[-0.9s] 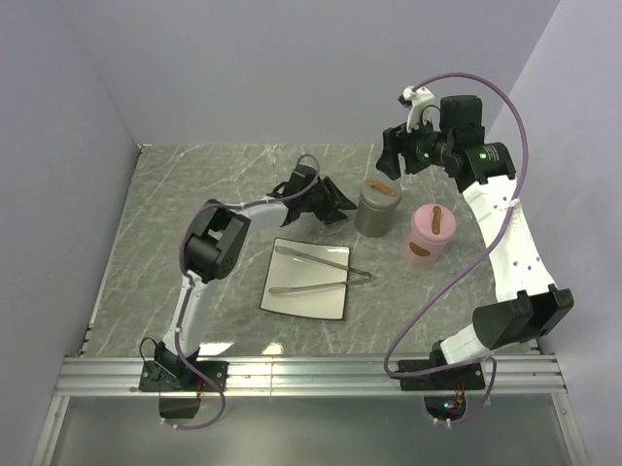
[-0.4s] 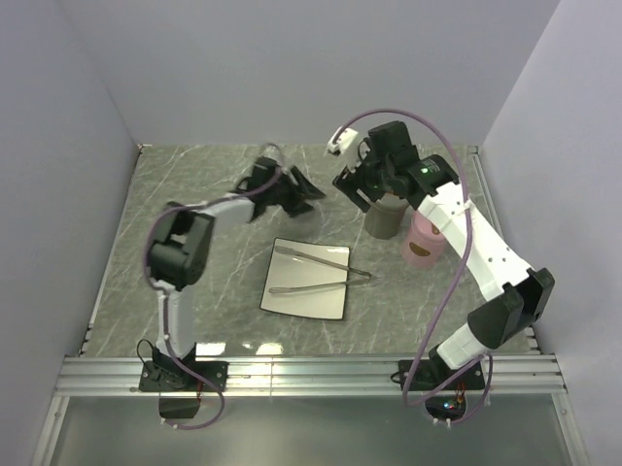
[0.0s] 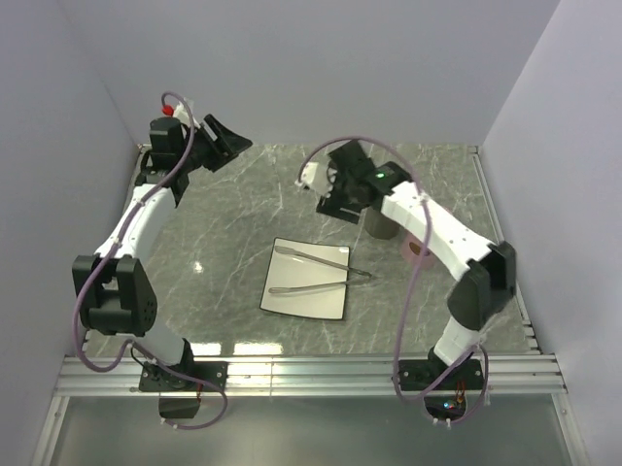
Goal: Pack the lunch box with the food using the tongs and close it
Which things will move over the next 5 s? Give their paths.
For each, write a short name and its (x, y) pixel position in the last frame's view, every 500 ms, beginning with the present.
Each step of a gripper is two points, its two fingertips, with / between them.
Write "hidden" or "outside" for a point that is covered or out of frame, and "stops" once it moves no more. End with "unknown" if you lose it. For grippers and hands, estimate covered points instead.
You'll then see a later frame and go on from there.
grey canister with brown lid strap: (387, 209) (387, 209) (396, 207) (408, 204) stops
robot's left gripper: (238, 154)/(252, 143) (234, 165)/(254, 156) (236, 169)/(255, 159) (237, 169)/(255, 159) (231, 161)/(251, 154) (203, 151)/(232, 151) (202, 162)/(230, 161) (201, 163)/(230, 161) (202, 164)/(231, 162) (208, 170)/(236, 169) (209, 172)/(237, 170)
robot's right gripper: (347, 213)/(354, 186) (350, 227)/(351, 204) (374, 217)/(377, 195) (387, 211)/(391, 189) (371, 178)/(382, 155) (432, 150)/(461, 139) (422, 213)/(445, 210) (423, 227)/(444, 225) (428, 191)/(449, 188) (415, 186)/(434, 184) (408, 190)/(426, 188)

